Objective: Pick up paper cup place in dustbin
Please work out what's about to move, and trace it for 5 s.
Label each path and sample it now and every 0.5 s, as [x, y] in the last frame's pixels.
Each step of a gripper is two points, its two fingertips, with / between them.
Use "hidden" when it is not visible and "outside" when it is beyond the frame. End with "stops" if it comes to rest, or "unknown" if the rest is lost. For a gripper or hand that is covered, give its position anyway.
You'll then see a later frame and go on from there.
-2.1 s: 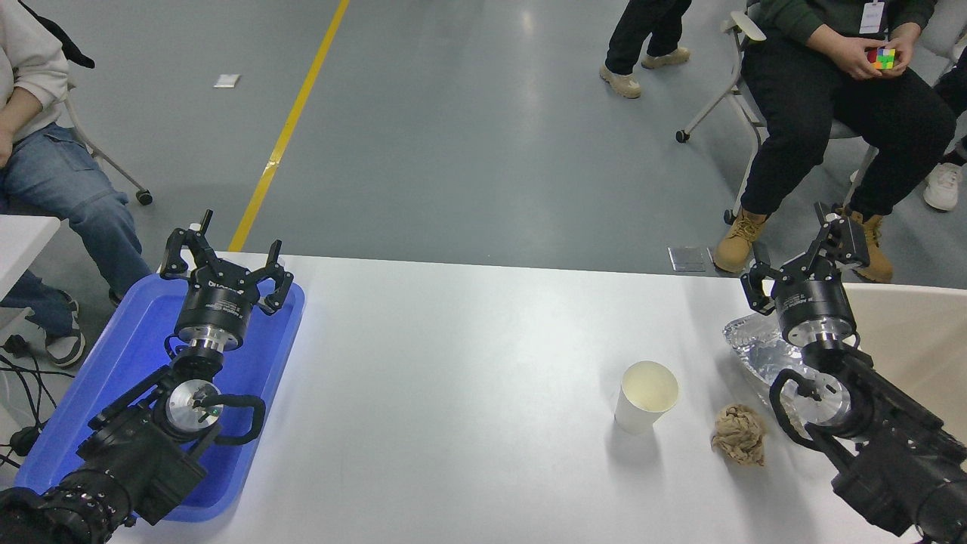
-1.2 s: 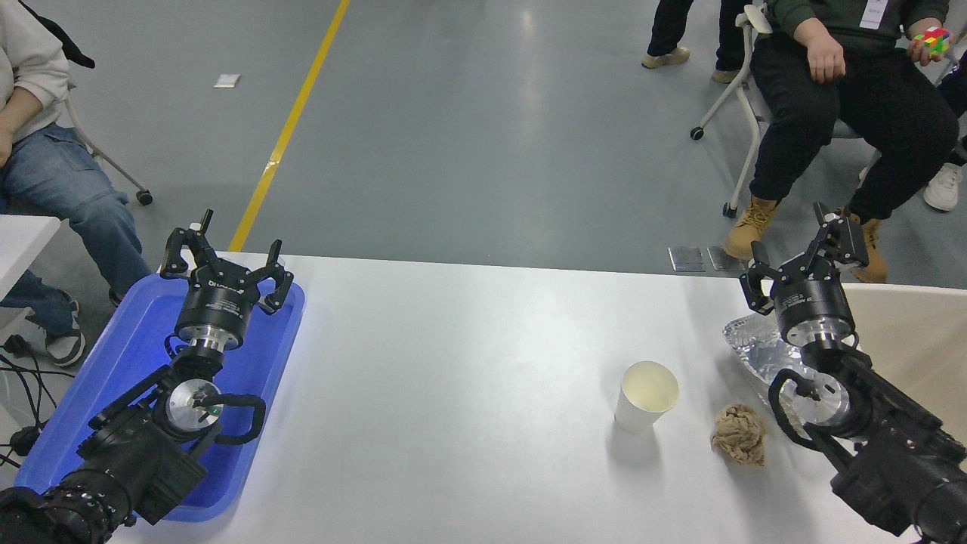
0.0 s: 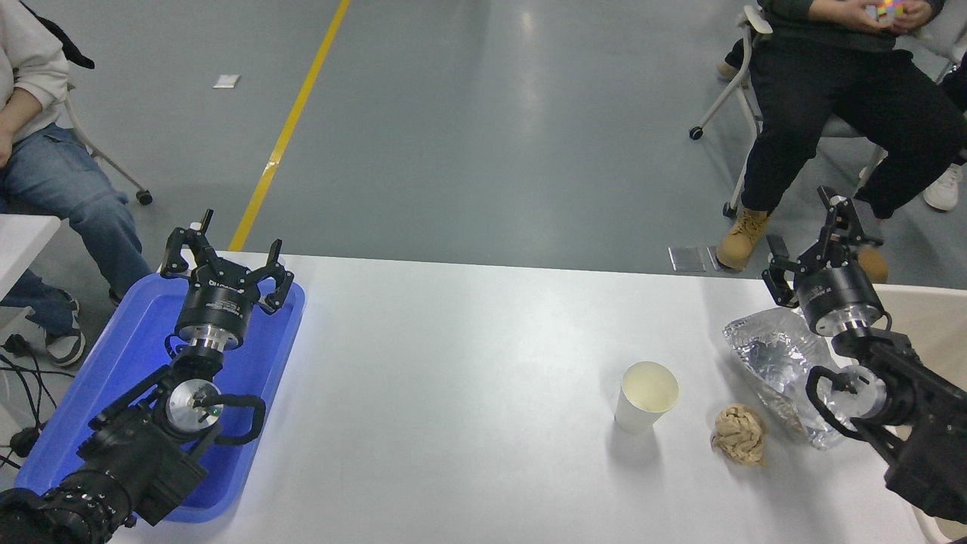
robot's right gripper: [818, 191]/[771, 235] [789, 225]/[783, 276] [830, 247]/[871, 288] [877, 230]/[952, 261] [798, 229]/[877, 246] [701, 268]/[774, 276] [670, 308]/[739, 313] [662, 345]/[726, 346] [654, 368]/[708, 368] [659, 385]/[696, 384] [667, 393]/[676, 393]

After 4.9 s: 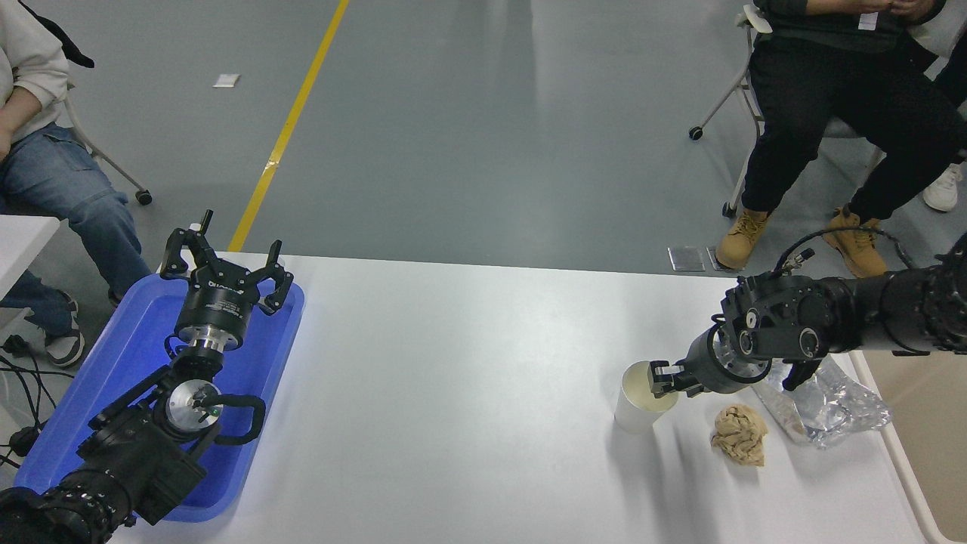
white paper cup: [645, 397] [645, 396] [656, 364] [708, 273] [763, 197] [798, 180] [893, 162] hidden hidden [956, 390] hidden
robot's right gripper: [666, 392]/[681, 391] [668, 393]/[668, 393] [678, 364]/[678, 364] [738, 269]/[738, 269] [802, 195]/[802, 195] [819, 185]/[819, 185] [938, 174]/[938, 174] outside outside outside outside

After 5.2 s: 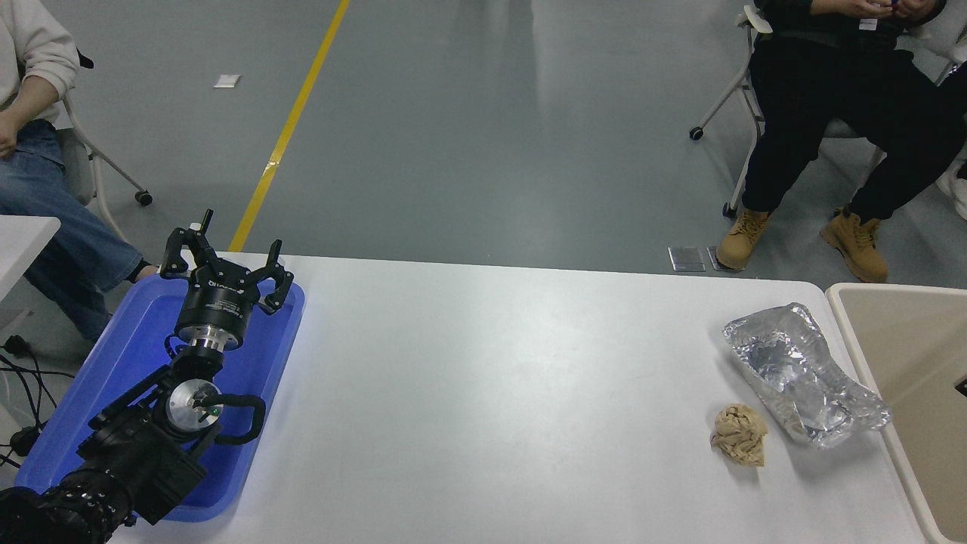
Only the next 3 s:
robot's right gripper: outside outside outside [870, 154]/[921, 193] [732, 156]/[787, 182] [702, 234]/[767, 248] [714, 287]/[789, 294]

